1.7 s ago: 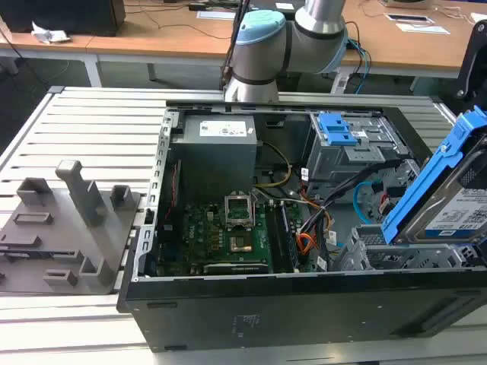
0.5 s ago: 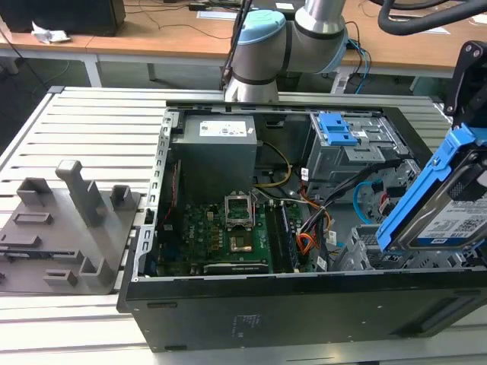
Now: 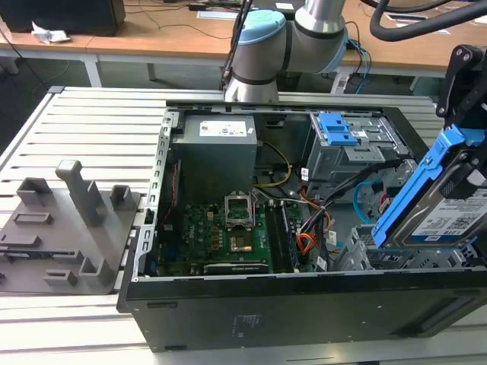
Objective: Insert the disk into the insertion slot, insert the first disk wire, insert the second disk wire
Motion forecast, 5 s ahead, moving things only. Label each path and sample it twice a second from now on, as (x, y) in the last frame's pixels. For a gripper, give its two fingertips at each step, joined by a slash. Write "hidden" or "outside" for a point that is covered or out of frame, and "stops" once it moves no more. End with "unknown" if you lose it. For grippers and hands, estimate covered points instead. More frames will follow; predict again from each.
hard disk in blue caddy: (452, 193) (444, 186) (440, 184) (438, 185) (433, 189) (428, 194) (423, 199) (418, 205) (413, 211) (406, 221) (397, 235)
gripper: (435, 167)/(450, 188) (426, 161)/(440, 181) (422, 161)/(436, 180) (421, 163)/(434, 182) (417, 169)/(430, 187) (414, 173)/(426, 191) (408, 182)/(419, 200) (403, 189)/(414, 208) (400, 193)/(411, 212) stops

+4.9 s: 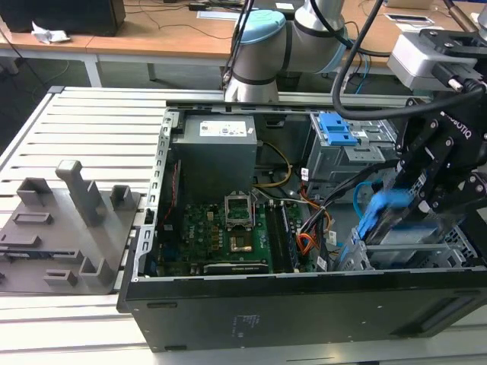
hard disk in blue caddy: (399, 232) (392, 248) (388, 257) stops
gripper: (399, 193)/(411, 215) (398, 192)/(411, 216) (402, 201)/(406, 208) (404, 204)/(404, 204) (404, 204)/(404, 204) (404, 204)/(404, 205) (408, 205)/(408, 205) (404, 211)/(404, 211) (403, 216)/(404, 216) (404, 221)/(404, 222) (405, 221)/(405, 222)

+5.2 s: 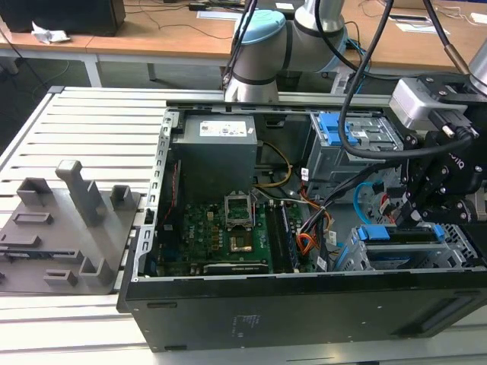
gripper: (405, 221)/(405, 222) (405, 221)/(405, 222) (403, 218)/(407, 225) (401, 213)/(411, 230) (406, 206)/(416, 223) (409, 202)/(419, 220) (404, 194)/(414, 211) (398, 183)/(407, 199) (391, 170)/(399, 184) (391, 173)/(399, 187) (389, 178)/(397, 192)

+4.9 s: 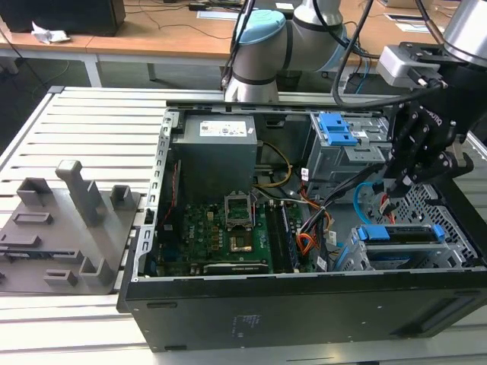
gripper: (390, 177)/(398, 191) (389, 178)/(397, 192) (389, 180)/(397, 193) (392, 186)/(393, 187) (393, 186)/(393, 187) (391, 184)/(394, 190) (390, 188)/(395, 195) (391, 190)/(394, 195) (391, 191)/(393, 194) (396, 190)/(398, 194) (402, 180)/(404, 184)

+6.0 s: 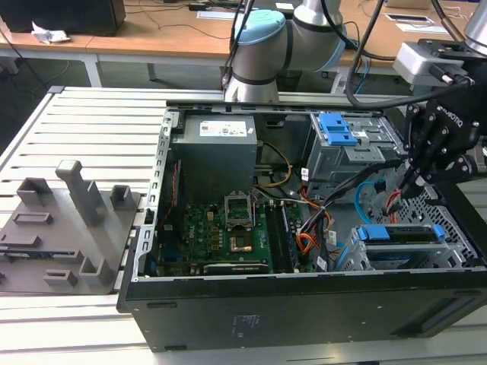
red and orange power wire with black connector: (396, 201) (398, 204) (399, 208) (400, 213) (400, 215) stops
gripper: (407, 188)/(410, 192) (411, 194)/(413, 197) (414, 201)/(416, 205) (412, 207)/(415, 211) (413, 213)/(415, 217) (414, 217)/(416, 221) (414, 218)/(417, 222) (415, 219)/(417, 223) (415, 221)/(417, 225) stops

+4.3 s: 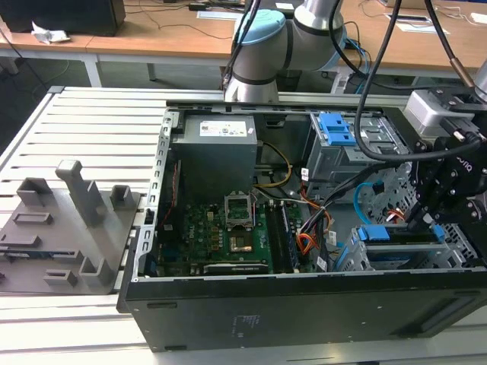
gripper: (414, 222)/(417, 226) (414, 223)/(416, 227) (413, 221)/(418, 229) (420, 211)/(426, 220) (427, 201)/(433, 209) (434, 199)/(434, 199) (433, 198)/(433, 199) (424, 199)/(424, 199) (408, 200)/(409, 200) (406, 203)/(406, 203) (406, 203)/(406, 204)

